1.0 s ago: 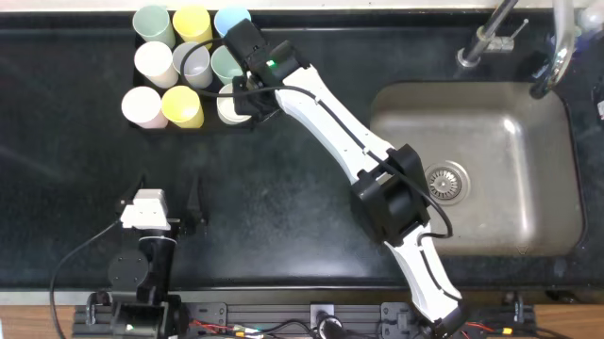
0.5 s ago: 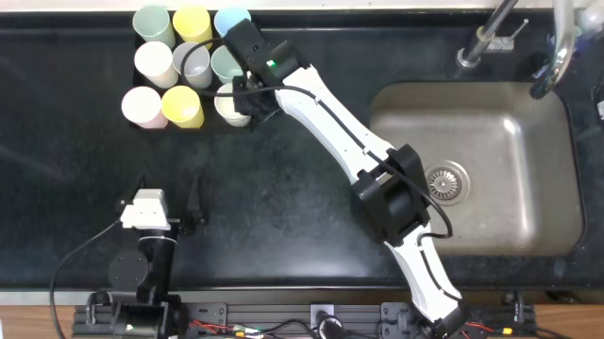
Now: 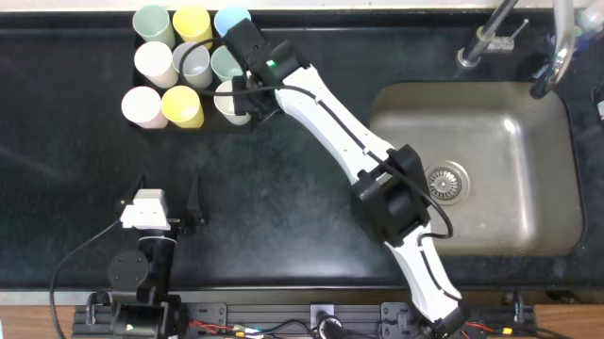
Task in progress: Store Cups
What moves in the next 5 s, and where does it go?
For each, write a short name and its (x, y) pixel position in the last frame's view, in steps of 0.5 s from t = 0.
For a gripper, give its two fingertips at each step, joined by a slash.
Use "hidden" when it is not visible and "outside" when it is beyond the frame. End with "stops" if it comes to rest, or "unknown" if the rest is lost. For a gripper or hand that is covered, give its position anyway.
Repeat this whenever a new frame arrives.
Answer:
robot's right gripper: (243, 105)/(267, 104) (295, 63)/(343, 51) (451, 104)/(514, 103) (435, 178)/(500, 174) (430, 172)/(490, 169) (418, 166)/(474, 164) (414, 169)/(468, 168) stops

